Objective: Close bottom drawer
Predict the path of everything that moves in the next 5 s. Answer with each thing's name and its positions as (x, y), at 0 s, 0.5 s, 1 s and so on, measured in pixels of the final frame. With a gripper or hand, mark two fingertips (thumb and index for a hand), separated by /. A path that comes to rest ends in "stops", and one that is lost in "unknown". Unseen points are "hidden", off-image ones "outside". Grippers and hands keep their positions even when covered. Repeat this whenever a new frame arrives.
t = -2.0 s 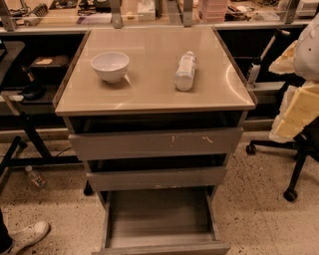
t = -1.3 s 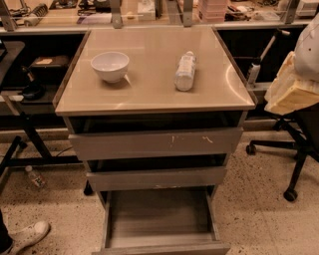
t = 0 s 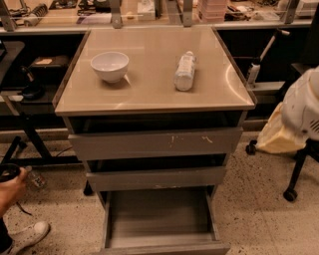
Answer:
robot gripper with yellow padded fingers: (259, 138)/(257, 147) (245, 184)/(244, 192) (240, 205)/(239, 213) (237, 216)/(236, 223) (227, 234)/(226, 241) (221, 247)/(220, 253) (220, 251)/(220, 253) (216, 253)/(215, 253) (209, 253)/(208, 253) (204, 253)/(204, 253) (202, 253)/(202, 253)
human hand: (23, 169)/(20, 175) outside outside (5, 156)/(7, 161) outside outside outside (7, 154)/(9, 160) outside outside outside

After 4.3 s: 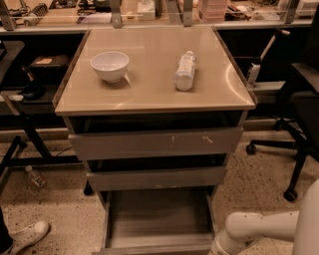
gray wooden drawer: (160, 222) (160, 222) (160, 222) (160, 222) (160, 222) (160, 222) (160, 221) (159, 215) stops
robot gripper with yellow padded fingers: (204, 253)/(204, 253) (203, 253)/(203, 253) (201, 253)/(201, 253) (200, 253)/(200, 253) (198, 253)/(198, 253) (198, 253)/(198, 253) (198, 253)/(198, 253) (205, 248)/(197, 253) (201, 253)/(197, 253) (199, 253)/(198, 253) (197, 253)/(198, 253)

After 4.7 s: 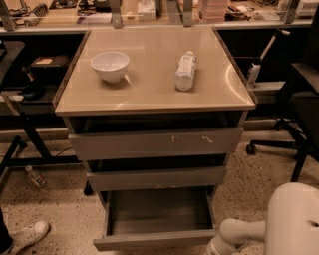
gray wooden drawer: (159, 214) (159, 214) (159, 214) (159, 212) (158, 209) (158, 208) (158, 208) (158, 202) (157, 196) (157, 194) (157, 193)
robot gripper with yellow padded fingers: (199, 253)/(198, 253) (197, 252)/(197, 253) (195, 248)/(197, 252) (192, 244)/(194, 249) (189, 240)/(191, 245) (188, 239)/(190, 244) (188, 239)/(190, 244) (193, 229)/(185, 251) (194, 226)/(185, 251) (192, 230)/(186, 248) (190, 231)/(188, 241)

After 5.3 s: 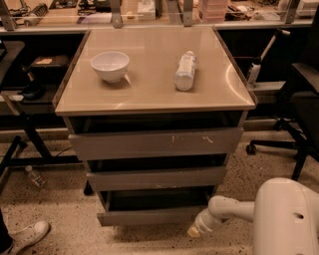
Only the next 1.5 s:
gray wooden drawer: (157, 193) (156, 192) (156, 188) (156, 184)
robot gripper with yellow padded fingers: (188, 231)/(191, 236) (187, 218)/(189, 223) (185, 213)/(188, 217) (185, 210)/(187, 215)

